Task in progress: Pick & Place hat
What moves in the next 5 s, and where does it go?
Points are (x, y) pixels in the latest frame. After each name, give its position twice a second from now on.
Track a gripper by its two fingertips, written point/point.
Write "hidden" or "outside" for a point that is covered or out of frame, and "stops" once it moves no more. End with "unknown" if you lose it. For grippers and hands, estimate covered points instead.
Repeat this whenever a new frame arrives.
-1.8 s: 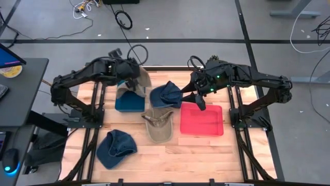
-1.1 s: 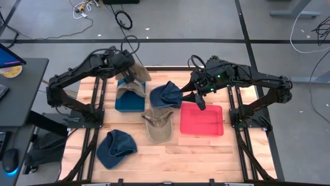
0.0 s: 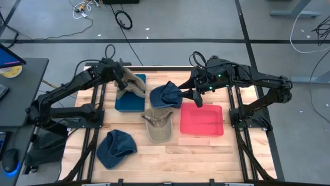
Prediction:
tan baseball cap: (131, 82) (131, 86) (131, 89) stops
robot's left gripper: (125, 72)/(125, 72) (126, 78)/(126, 78) (122, 85)/(122, 85) (127, 86)/(127, 86) (127, 89)/(127, 89) (125, 92)/(125, 92) (123, 89)/(123, 89) (129, 90)/(129, 90) (126, 91)/(128, 94) (127, 82)/(130, 90) (127, 80)/(130, 88)
robot's right gripper: (178, 95)/(179, 88) (178, 94)/(179, 87) (177, 92)/(179, 85) (177, 92)/(179, 85) (177, 91)/(179, 84) (177, 91)/(179, 84) (177, 91)/(179, 84) (177, 91)/(179, 84) (177, 91)/(179, 84) (178, 91)/(179, 84) (176, 89)/(179, 83)

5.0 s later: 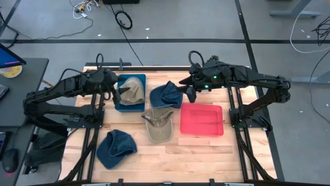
tan baseball cap: (158, 125) (158, 125) (158, 125) (158, 125) (158, 125) (158, 125) (158, 125) (158, 125) (157, 125) (157, 128) (157, 117)
robot's left gripper: (127, 80)/(130, 88) (134, 92)/(136, 101) (134, 90)/(136, 99) (134, 90)/(136, 99) (134, 90)/(136, 99) (134, 90)/(136, 99) (134, 90)/(136, 99) (134, 90)/(136, 99) (134, 90)/(136, 99) (134, 89)/(136, 99) (137, 87)/(139, 96)
robot's right gripper: (176, 89)/(179, 83) (168, 104)/(173, 99) (165, 120)/(174, 115) (163, 123)/(172, 119) (164, 124)/(173, 120) (164, 124)/(173, 120) (165, 123)/(172, 120) (164, 122)/(173, 118) (164, 122)/(171, 118) (166, 120)/(167, 119) (167, 110)/(167, 110)

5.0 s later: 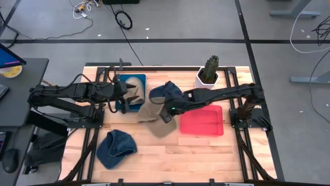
tan baseball cap: (157, 117) (153, 109) (153, 102) (152, 86) (151, 72) (152, 71) (150, 70) (148, 66) (145, 63) (146, 69) (143, 76)
robot's left gripper: (137, 87)/(139, 96) (141, 84)/(144, 91) (146, 85)/(149, 92) (142, 66)/(145, 76) (140, 56)/(144, 66) (144, 55)/(147, 63) (145, 58)/(145, 58) (143, 53)/(143, 54) (142, 50)/(142, 50) (143, 56)/(143, 56) (136, 65)/(136, 65)
robot's right gripper: (167, 110)/(167, 110) (166, 97)/(166, 97) (165, 97)/(165, 97) (170, 78)/(170, 78) (170, 67)/(171, 66) (169, 67)/(170, 66) (165, 72)/(169, 66) (169, 78)/(177, 66) (176, 87)/(182, 79) (178, 85)/(178, 85) (178, 83)/(178, 83)

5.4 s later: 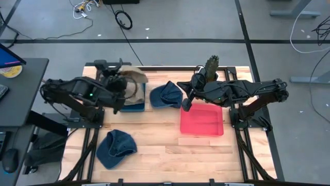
tan baseball cap: (131, 75) (122, 79) (128, 79) (132, 77) (131, 75) (131, 75) (132, 77) (132, 79) (132, 81) (133, 80) (133, 85)
robot's left gripper: (121, 66)/(121, 66) (113, 69)/(113, 69) (129, 72)/(129, 72) (130, 64)/(130, 64) (132, 63)/(132, 63) (133, 64)/(133, 64) (134, 66)/(134, 66) (133, 71)/(133, 72) (131, 68)/(131, 68) (132, 75)/(132, 75) (132, 79)/(132, 79)

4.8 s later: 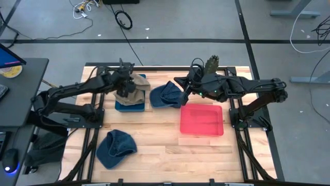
tan baseball cap: (134, 84) (132, 86) (132, 87) (131, 88) stops
robot's left gripper: (133, 79)/(133, 79) (129, 84)/(129, 84) (129, 88)/(128, 88) (128, 88)/(127, 93) (129, 91)/(128, 93) (130, 91)/(129, 93) (131, 95)/(130, 97) (131, 92)/(130, 94) (126, 90)/(125, 93) (129, 88)/(128, 93) (118, 76)/(122, 86)
robot's right gripper: (174, 79)/(174, 79) (168, 84)/(168, 84) (168, 84)/(168, 84) (168, 83)/(168, 83) (168, 83)/(168, 83) (168, 84)/(168, 84) (168, 84)/(168, 84) stops

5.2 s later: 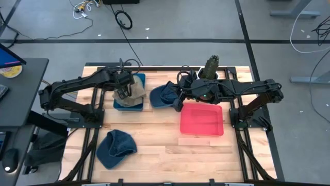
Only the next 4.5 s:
robot's left gripper: (118, 78)/(123, 86) (120, 95)/(123, 97) (118, 94)/(121, 95) (119, 81)/(124, 86) (132, 88)/(133, 95) (132, 108)/(132, 108) (118, 117)/(119, 120) (115, 118)/(122, 124) (115, 125)/(123, 131) (109, 131)/(117, 136)
robot's right gripper: (169, 87)/(169, 86) (169, 87)/(169, 86) (169, 87)/(169, 86) (169, 88)/(171, 85) (172, 95)/(175, 89) (172, 94)/(174, 88) (171, 93)/(173, 87) (171, 93)/(173, 87) (171, 96)/(172, 90) (171, 99)/(172, 93)

